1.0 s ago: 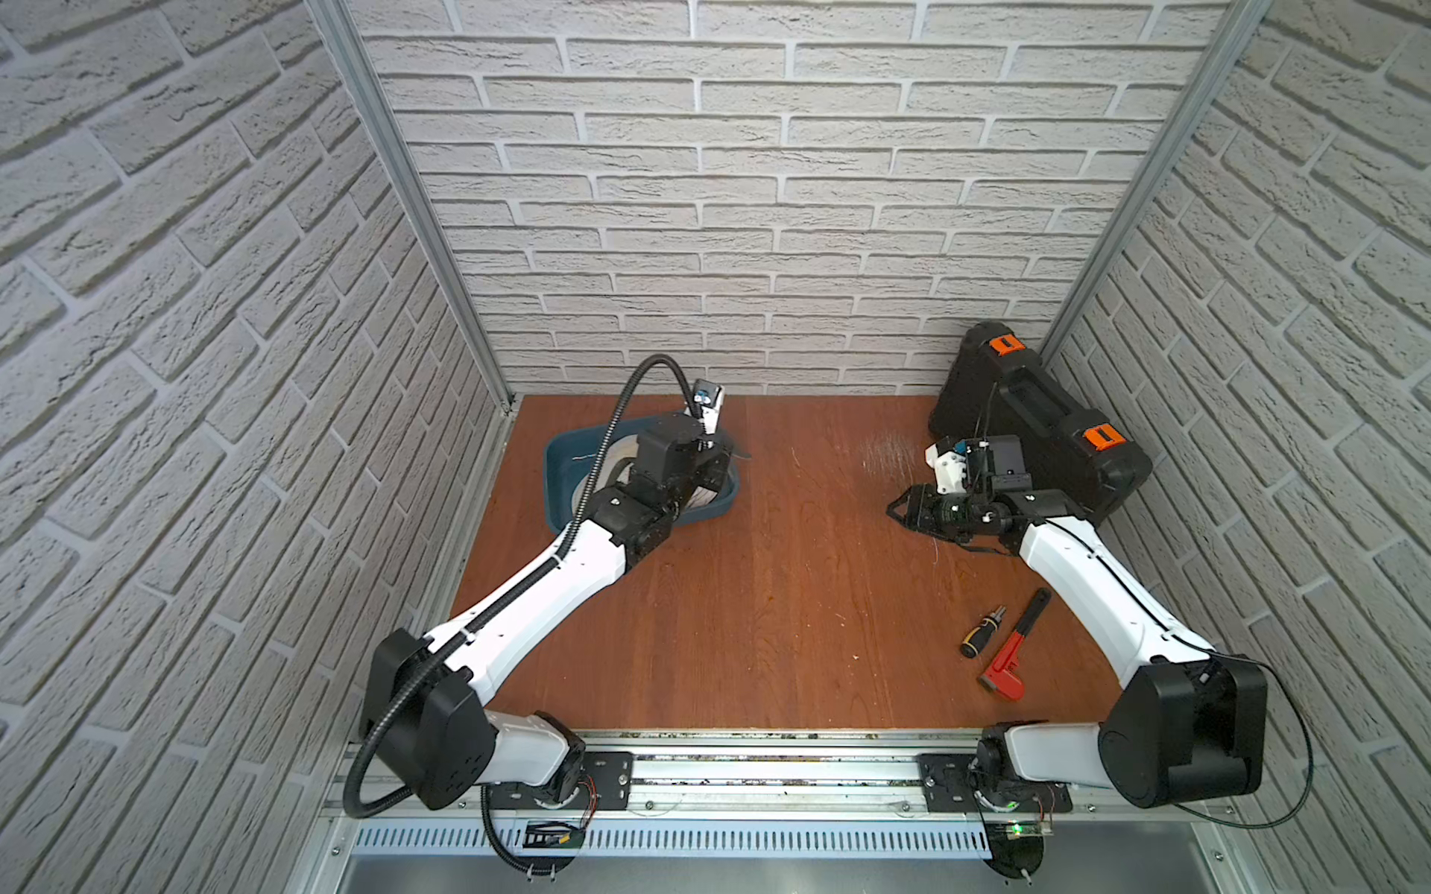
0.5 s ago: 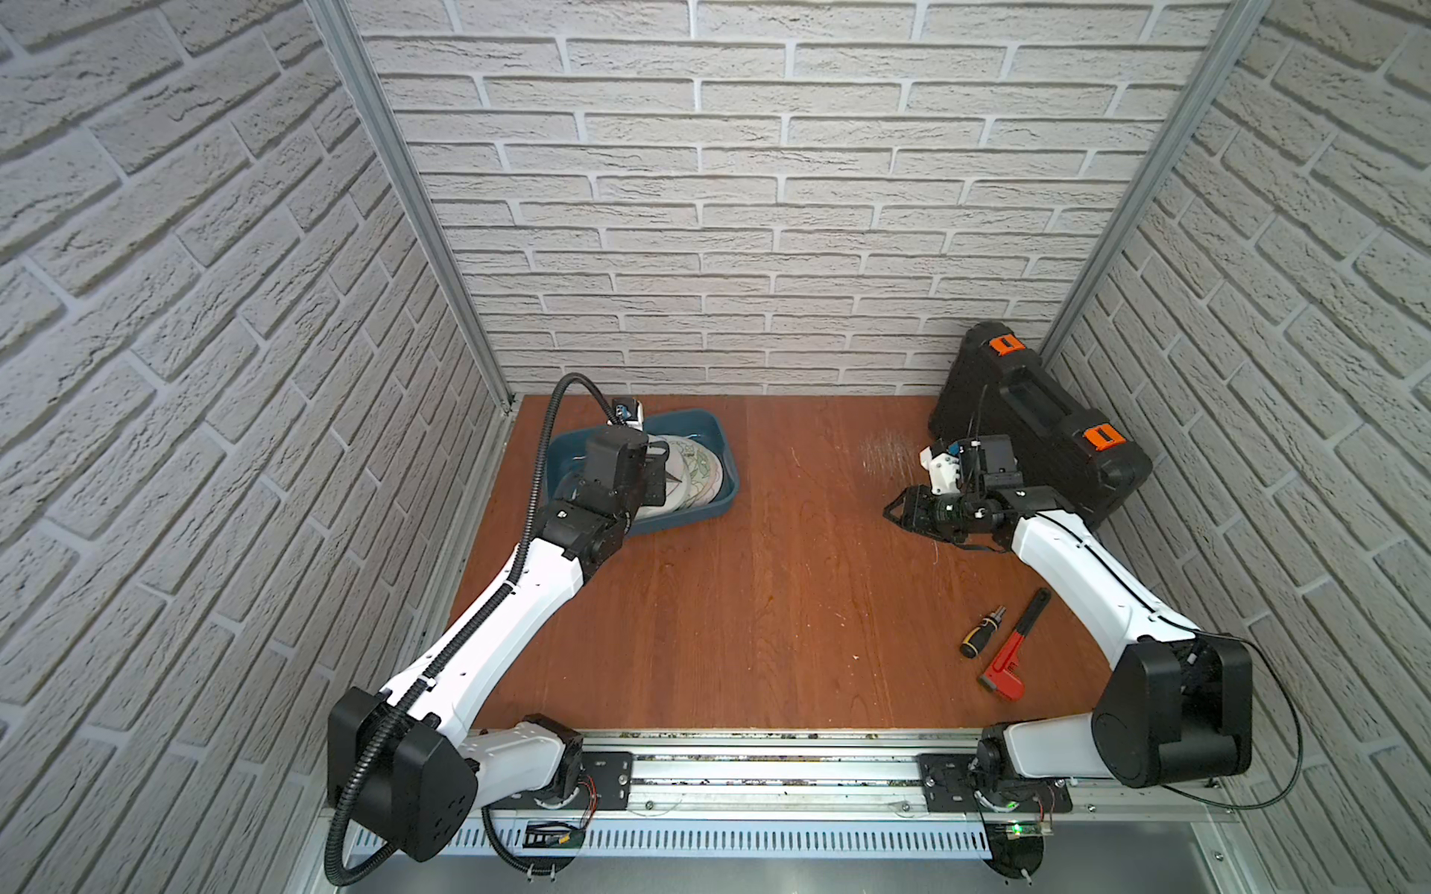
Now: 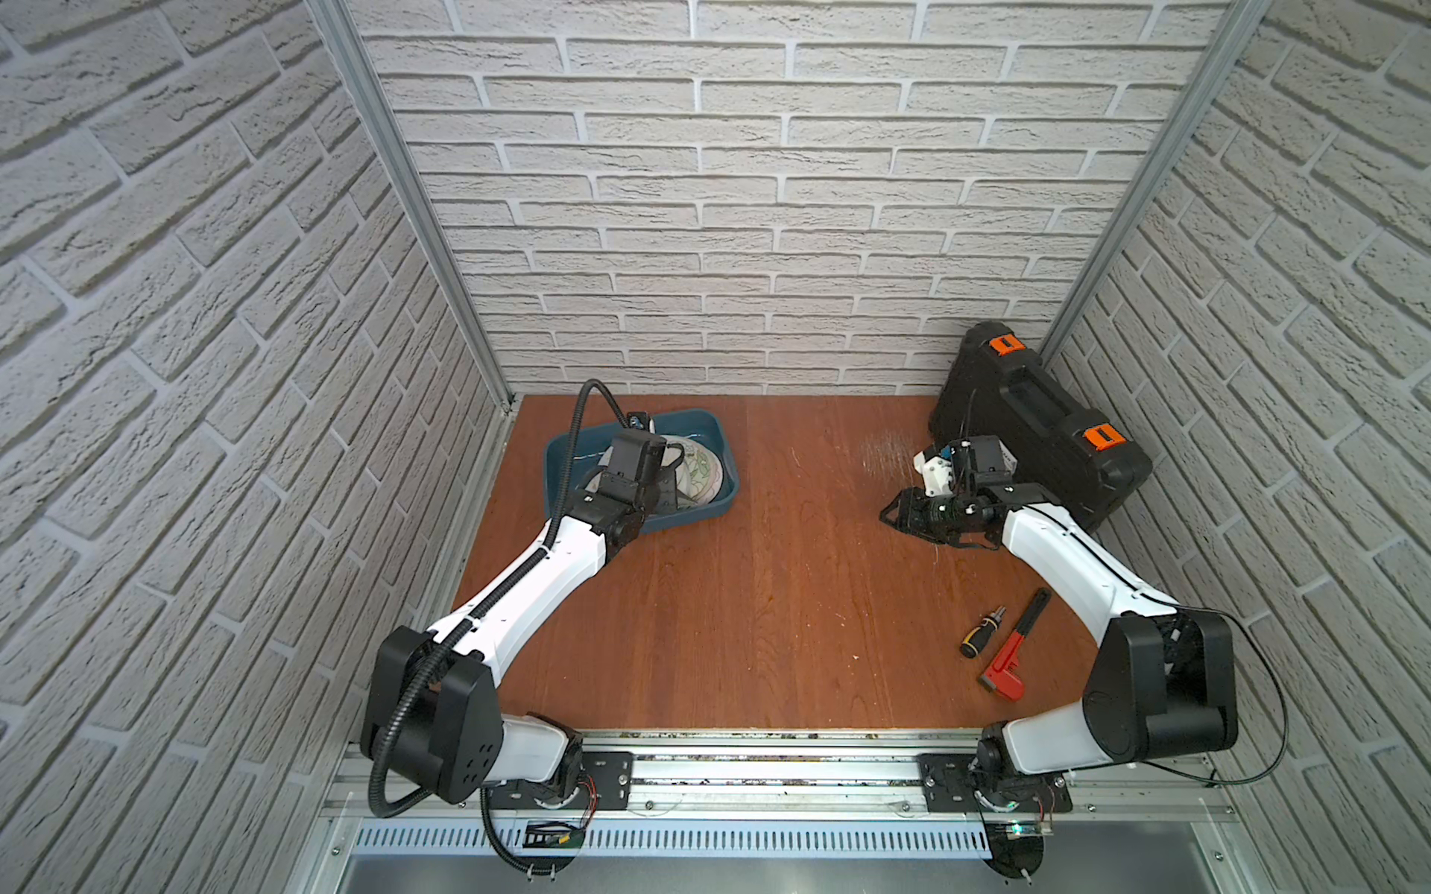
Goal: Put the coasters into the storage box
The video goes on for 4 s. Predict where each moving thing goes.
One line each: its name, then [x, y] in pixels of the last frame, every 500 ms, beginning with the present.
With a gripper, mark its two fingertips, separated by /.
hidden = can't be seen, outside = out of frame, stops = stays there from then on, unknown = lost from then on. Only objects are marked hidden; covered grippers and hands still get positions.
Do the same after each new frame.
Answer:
robot's left gripper: [651, 479]/[653, 479] [641, 460]/[643, 460] [637, 442]/[648, 440] [614, 463]/[662, 454] [574, 497]/[630, 487] [540, 547]/[599, 534] [534, 530]/[593, 519] [529, 529]/[585, 519] [526, 518]/[580, 507]
robot's right gripper: [881, 517]/[899, 524] [878, 519]/[896, 526] [878, 521]/[896, 528] [880, 521]/[902, 528] [896, 511]/[946, 520] [904, 513]/[956, 513] [899, 531]/[951, 529] [890, 523]/[941, 517] [893, 524]/[942, 518]

